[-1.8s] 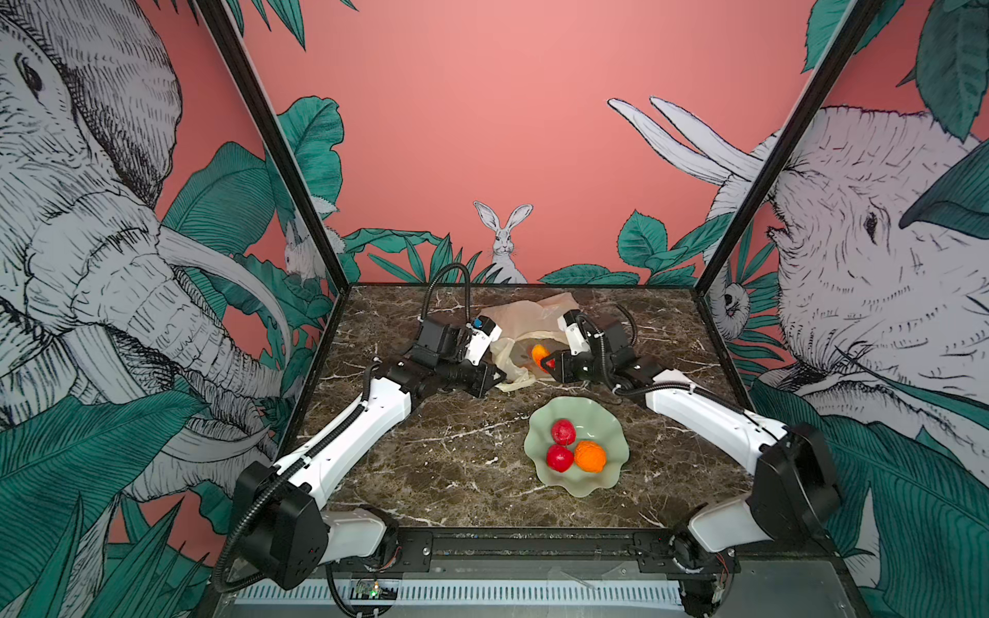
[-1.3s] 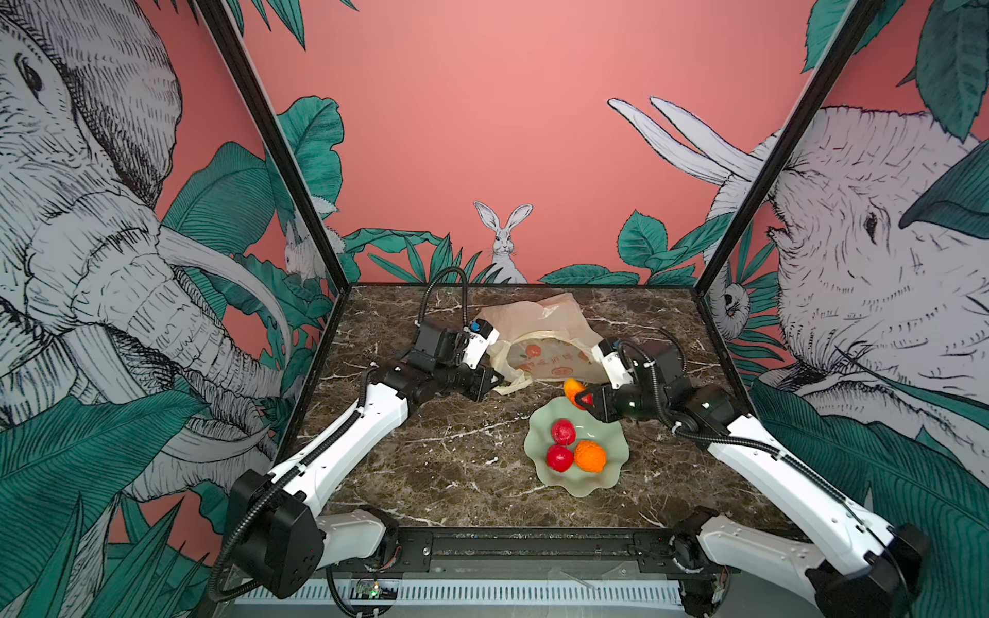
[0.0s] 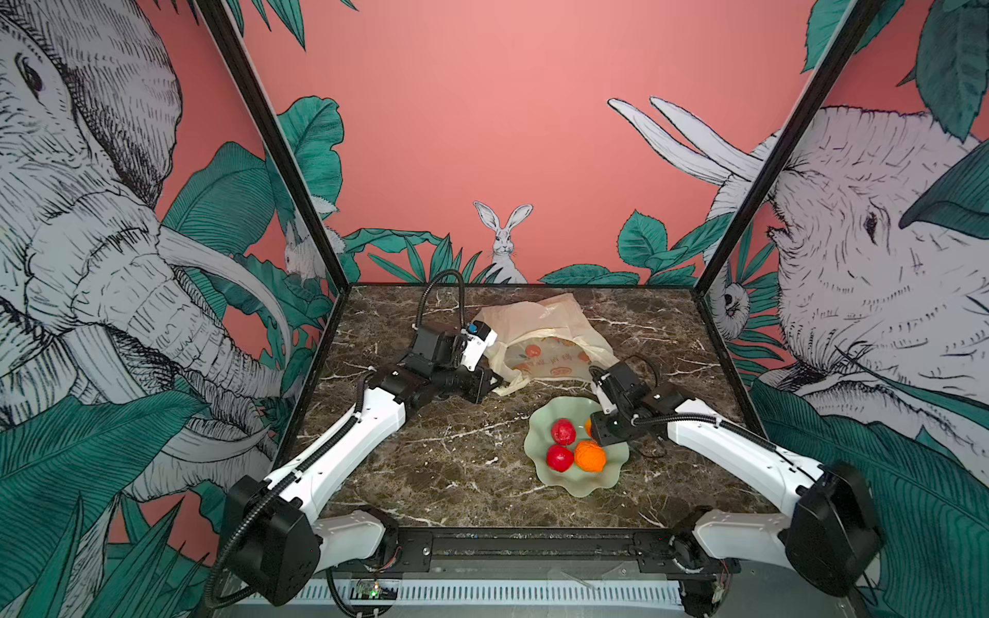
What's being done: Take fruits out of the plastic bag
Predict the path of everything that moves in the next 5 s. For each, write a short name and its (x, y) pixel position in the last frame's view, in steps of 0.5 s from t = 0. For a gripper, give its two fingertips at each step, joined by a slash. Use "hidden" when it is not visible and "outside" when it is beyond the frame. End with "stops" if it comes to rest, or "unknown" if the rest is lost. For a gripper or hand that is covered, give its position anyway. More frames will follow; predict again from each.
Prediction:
right gripper: (592, 419)/(593, 439) (591, 419)/(593, 439) (589, 419)/(592, 439) (584, 423)/(589, 445) (587, 405)/(596, 425) (561, 385)/(568, 403) (538, 365)/(543, 381) (526, 345)/(530, 360) (523, 337)/(525, 351) (523, 331)/(524, 347) (524, 326)/(526, 341)

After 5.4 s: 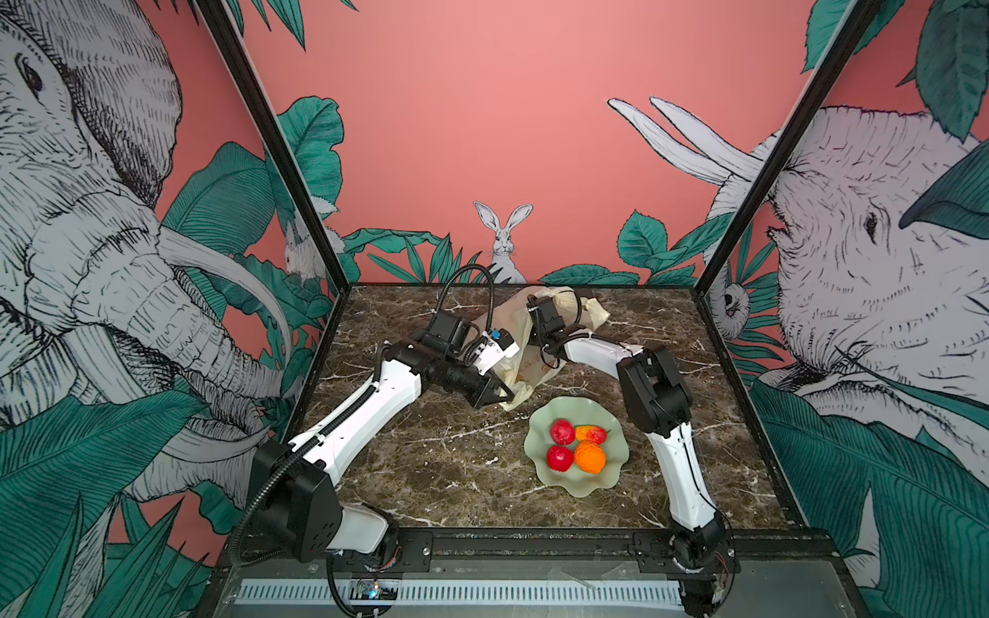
beige plastic bag: (538, 335) (538, 335) (543, 336) (550, 342) (552, 351) (553, 352) (559, 352) (565, 351) stops
pinkish-red peach: hidden hidden hidden hidden hidden (557, 376) (563, 402) (570, 428) (573, 437) (574, 426) (575, 422)
right gripper: (525, 321)/(527, 337) (528, 321)/(529, 337) (537, 324)/(538, 339) (548, 335)/(548, 349) (553, 352)/(552, 367) (553, 370)/(553, 385) (555, 399)/(560, 414) (558, 428)/(566, 442) (561, 438)/(572, 453) (565, 424)/(576, 440) (567, 413)/(579, 431)

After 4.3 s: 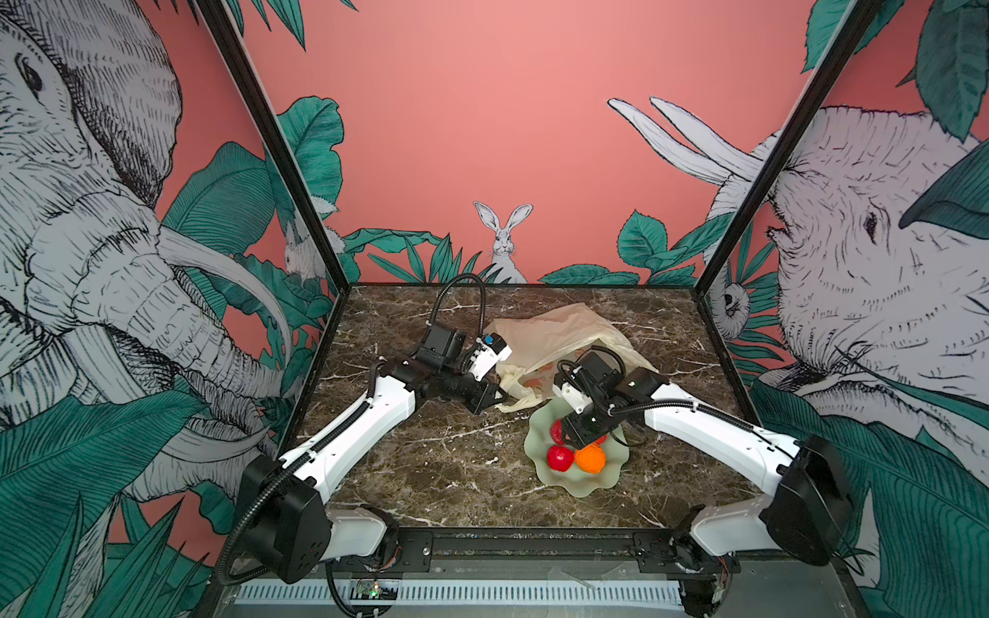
beige plastic bag: (569, 351) (567, 351) (566, 351) (568, 350) (573, 348) (570, 348) (566, 349) (562, 347) (555, 342) stops
left gripper: (505, 397)/(504, 402) (506, 396)/(504, 401) (507, 396)/(505, 400) (510, 386)/(508, 391) (515, 371)/(513, 375) (515, 369)/(513, 374) (515, 368)/(513, 373) (516, 368)/(514, 372) (519, 371)/(517, 376) stops
right gripper: (564, 428)/(575, 443) (566, 417)/(578, 434) (568, 406)/(581, 425) (562, 395)/(575, 413) (552, 385)/(561, 399) (548, 382)/(557, 396) (545, 379)/(554, 393) (535, 356)/(543, 370) (534, 333)/(543, 350) (532, 329)/(539, 345) (534, 325)/(539, 341)

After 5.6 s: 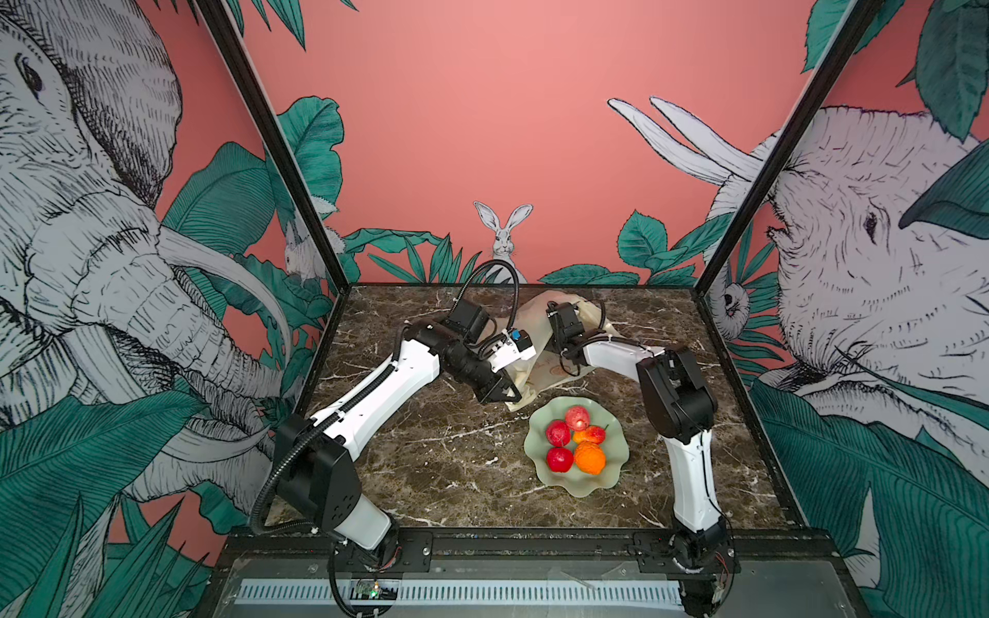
beige plastic bag: (556, 340) (574, 355) (577, 354) (576, 348) (575, 341) (575, 344) (576, 347) (576, 349) (615, 347) (619, 361) (619, 355)
left gripper: (521, 397)/(519, 402) (528, 409)/(527, 413) (534, 407)/(532, 412) (538, 402)/(536, 407) (542, 397)/(541, 402) (537, 397)/(536, 402) (532, 397)/(531, 402) (527, 397)/(525, 402) (537, 387)/(536, 391) (548, 399)/(546, 404) (552, 401)/(551, 406)
right gripper: (546, 334)/(550, 351) (573, 341)/(578, 358) (574, 343)/(581, 361) (570, 343)/(576, 362) (566, 343)/(572, 363) (568, 342)/(573, 361) (570, 341)/(574, 359) (572, 340)/(575, 357) (602, 336)/(607, 353) (596, 356)/(602, 372) (591, 356)/(597, 371)

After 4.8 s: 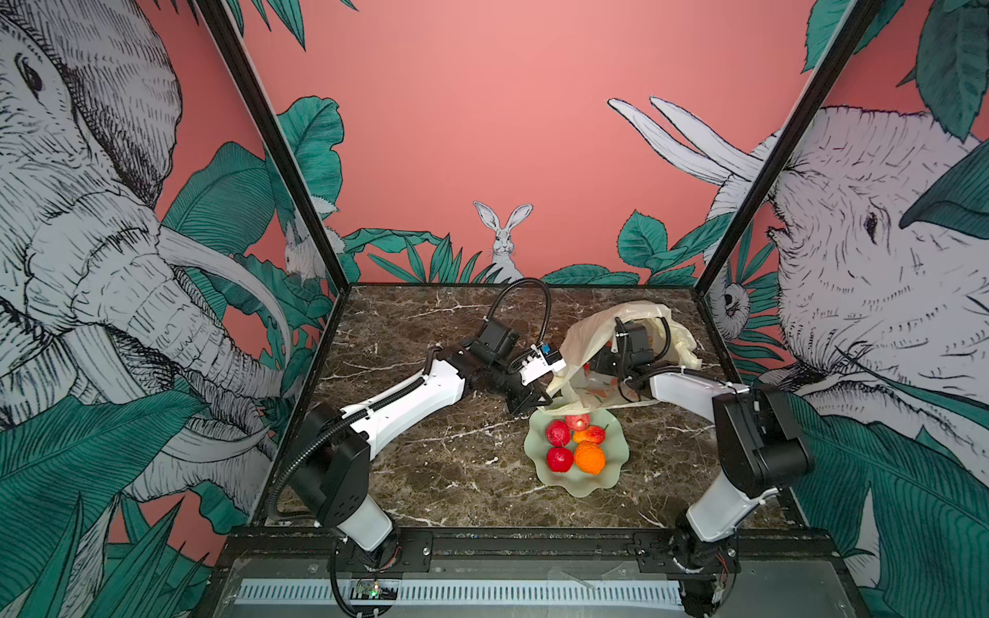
beige plastic bag: (621, 358) (615, 351) (616, 347) (615, 343) (615, 340) (613, 337) (610, 339) (608, 341) (611, 341) (616, 340) (622, 341)
yellow-red mango: hidden hidden hidden hidden hidden hidden (612, 354) (612, 353) (609, 352) (600, 358) (598, 371)
right gripper: (592, 357)/(598, 372) (589, 354)/(595, 369) (595, 353)/(600, 368) (600, 349)/(604, 365) (604, 344)/(609, 359) (606, 340)/(611, 355) (608, 340)/(615, 355) (610, 341)/(617, 355) (609, 343)/(616, 355) (601, 349)/(609, 363) (593, 359)/(609, 373)

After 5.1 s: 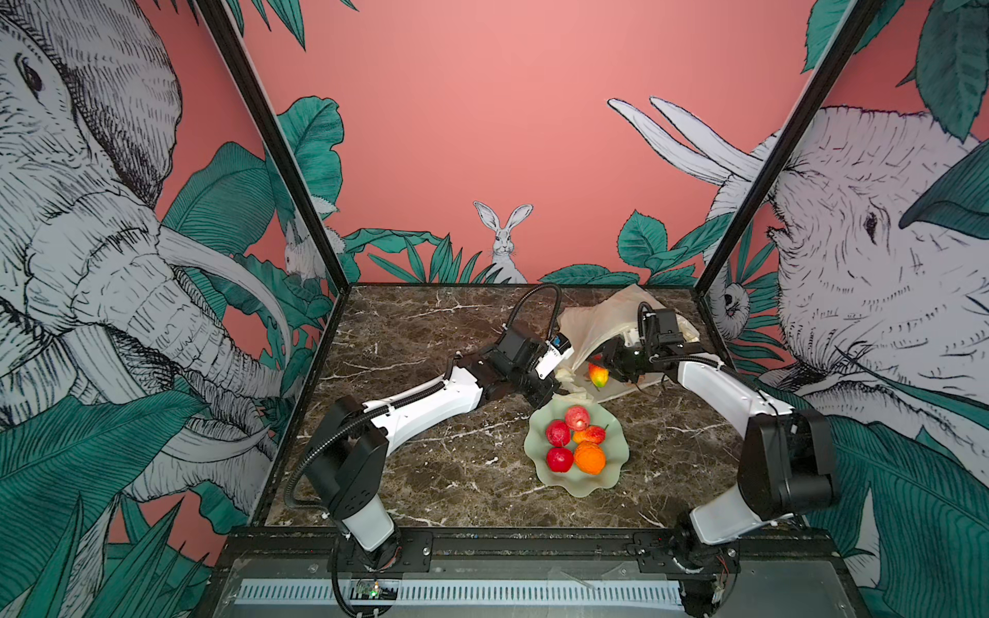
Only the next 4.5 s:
beige plastic bag: (623, 341) (634, 341) (640, 343) (640, 343) (640, 341) (640, 341) (640, 345) (639, 349) (635, 355) (634, 358)
yellow-red mango: (598, 374) (610, 406) (603, 448) (593, 457) (579, 476) stops
right gripper: (592, 362)/(609, 375) (596, 389)/(617, 400) (583, 430)/(604, 440) (572, 443)/(593, 454) (566, 448)/(586, 460) (575, 431)/(595, 448) (617, 400)/(626, 423) (599, 382)/(610, 401) (596, 392)/(609, 409) (601, 397)/(617, 414)

